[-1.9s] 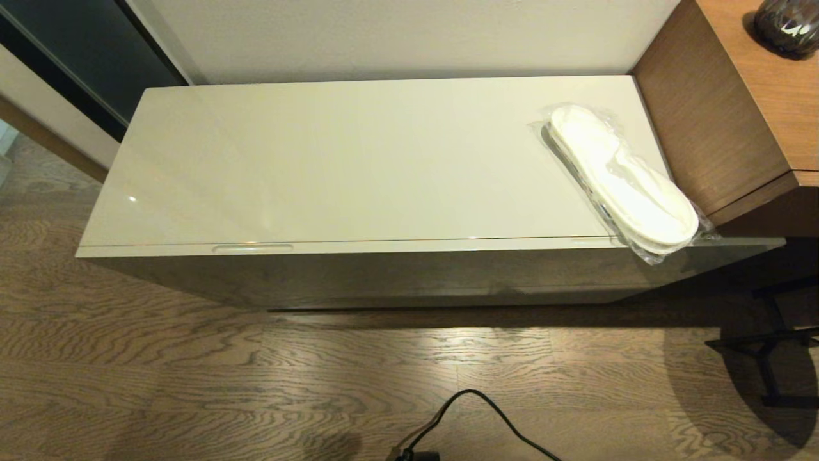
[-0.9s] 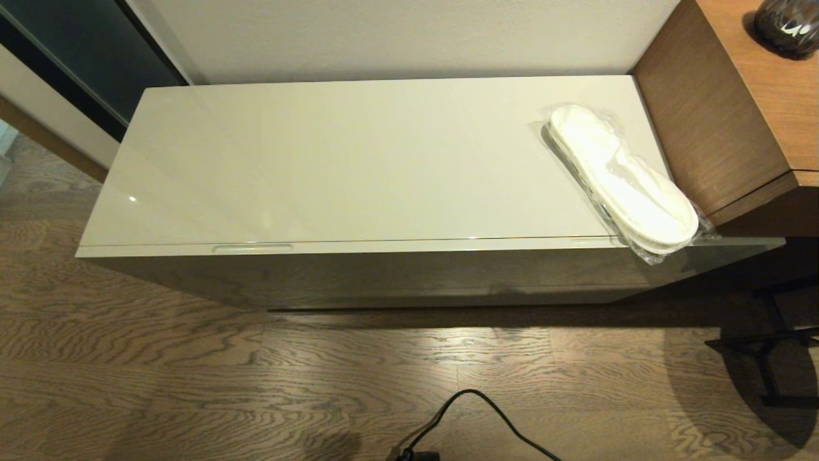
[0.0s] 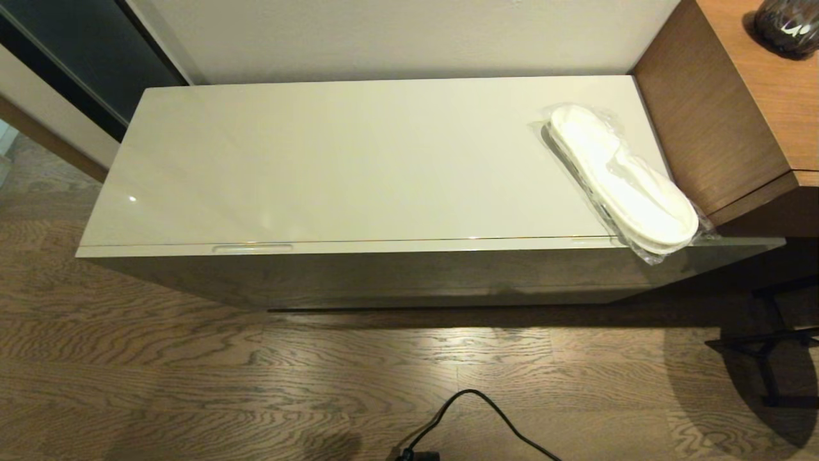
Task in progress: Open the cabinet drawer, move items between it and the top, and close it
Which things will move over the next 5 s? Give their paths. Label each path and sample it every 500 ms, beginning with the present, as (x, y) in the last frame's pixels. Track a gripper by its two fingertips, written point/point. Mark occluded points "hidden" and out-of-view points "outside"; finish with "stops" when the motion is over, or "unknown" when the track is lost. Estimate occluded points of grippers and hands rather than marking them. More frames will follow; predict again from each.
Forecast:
robot's left gripper: outside outside outside outside outside outside (53, 369)/(57, 369) (108, 304)/(111, 303) (163, 283)/(165, 281) (228, 271)/(230, 270) (239, 248)/(241, 247)
robot's right gripper: outside outside outside (697, 347)/(698, 345) outside outside outside (789, 396)/(790, 397) (721, 335)/(722, 336) (622, 259)/(623, 260) (589, 238)/(590, 239)

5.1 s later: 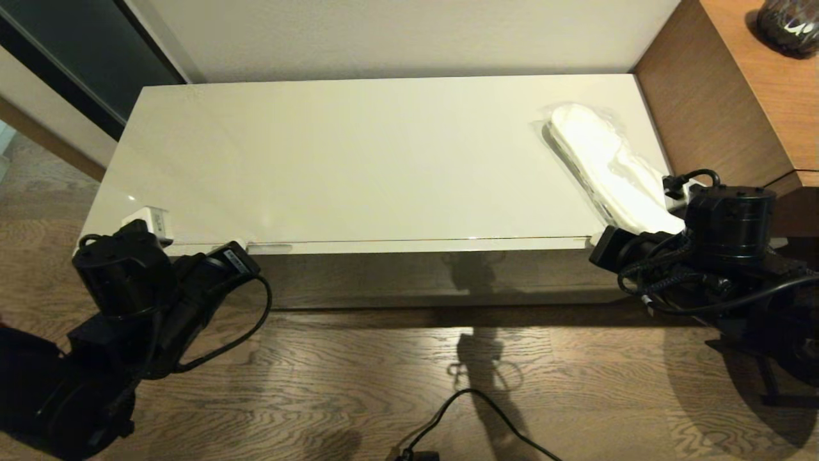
cream cabinet drawer: (433, 266) (433, 266) (433, 266) (433, 266) (433, 266) (433, 266) (433, 268) (433, 272) (433, 282) (433, 294) (434, 306)
robot's left gripper: (239, 247)/(242, 246) (236, 251)/(238, 250) (235, 260)/(237, 259) (240, 259)/(242, 258) (236, 242)/(238, 241) (242, 250)/(244, 249) (251, 252)/(253, 251) (254, 276)/(256, 275) (250, 307)/(252, 307) (253, 348)/(255, 347) (248, 384)/(250, 383)
robot's right gripper: (587, 239)/(589, 239) (582, 248)/(584, 248) (578, 257)/(580, 257) (574, 259)/(576, 260) (573, 263)/(575, 264) (572, 267)/(573, 268) (570, 271)/(571, 271) (573, 285)/(575, 285) (582, 302)/(584, 302) (609, 333)/(610, 334) (662, 368)/(664, 369)

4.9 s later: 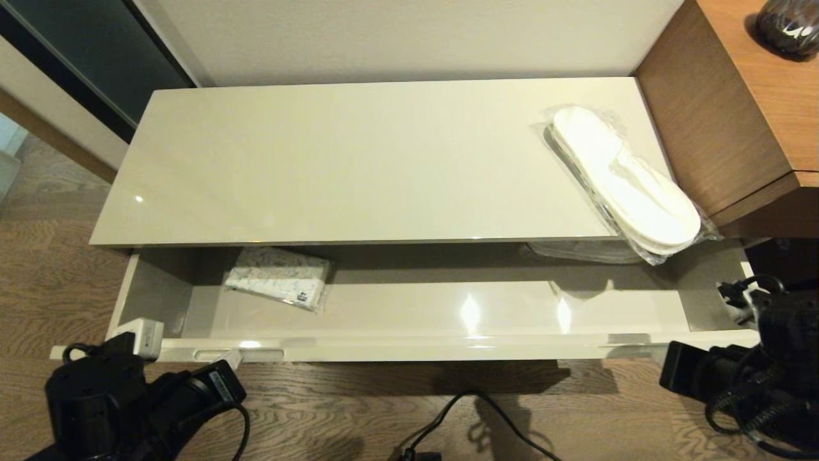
cream cabinet drawer: (434, 303) (434, 312) (435, 320) stops
robot's left gripper: (251, 384)/(254, 384) (227, 373)/(229, 373) (181, 370)/(184, 369) (160, 346)/(163, 345) (153, 343)/(156, 342) (74, 395)/(78, 394) outside outside outside stops
robot's right gripper: (646, 365)/(648, 366) (724, 370)/(726, 371) (751, 358)/(754, 358) (758, 342)/(760, 343) (802, 357)/(804, 357) outside outside outside outside (810, 343)/(812, 343) (677, 252)/(679, 252)

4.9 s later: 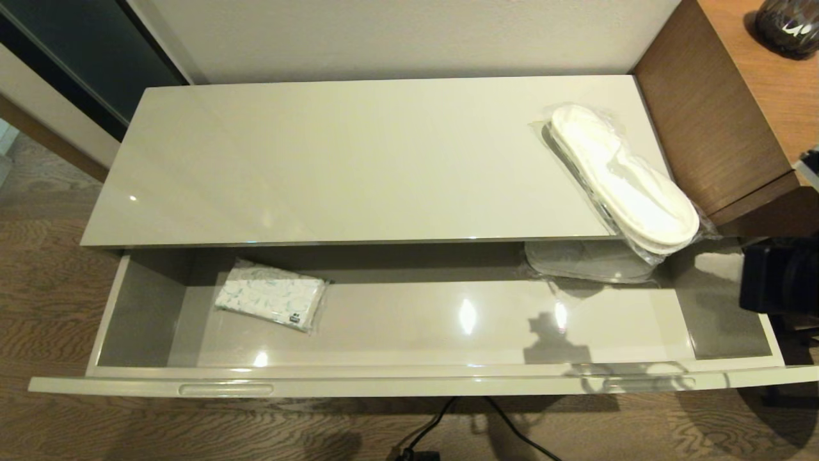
robot's right gripper: (687, 266)/(689, 266) (637, 225)/(663, 221) (620, 211)/(677, 206) (612, 202)/(680, 199) (605, 205)/(670, 205) (597, 225)/(658, 226) (592, 234)/(651, 238) (591, 242)/(648, 246) (596, 245)/(641, 249) (601, 240)/(643, 245) (606, 235)/(644, 240)

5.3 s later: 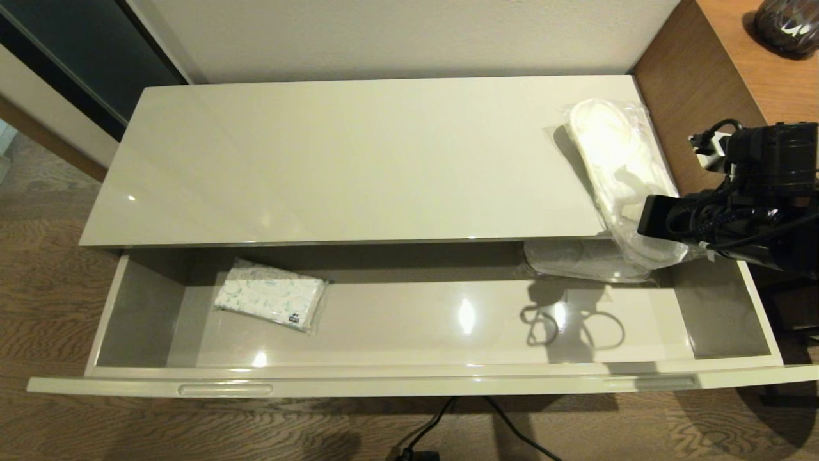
white slippers in plastic wrap: (628, 183) (632, 183) (636, 183) (639, 185) (642, 196) (641, 233) (614, 286) (572, 334) (526, 336) (494, 335) (479, 341)
robot's right gripper: (612, 229)/(647, 234) (622, 221)/(653, 226) (643, 217)/(645, 217) (653, 206)/(655, 206) (663, 215)/(665, 215) (680, 246)/(681, 245) (659, 295)/(660, 293) (626, 346)/(627, 344) (568, 335)/(568, 333) (520, 329)/(520, 328) (515, 343)/(515, 342)

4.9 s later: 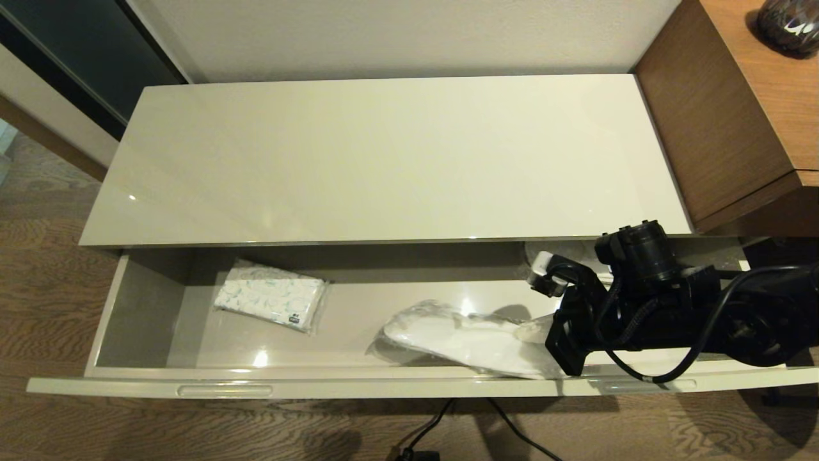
white slippers in plastic wrap: (479, 343) (480, 330) stops
robot's right gripper: (515, 342)/(515, 341) (507, 350)/(519, 322) (522, 341)/(546, 299) (589, 270)/(650, 253) (666, 259)/(724, 262) (735, 315)/(737, 315) (718, 349)/(721, 349) (699, 369)/(702, 369) (695, 380)/(697, 380) (765, 358)/(768, 359) outside

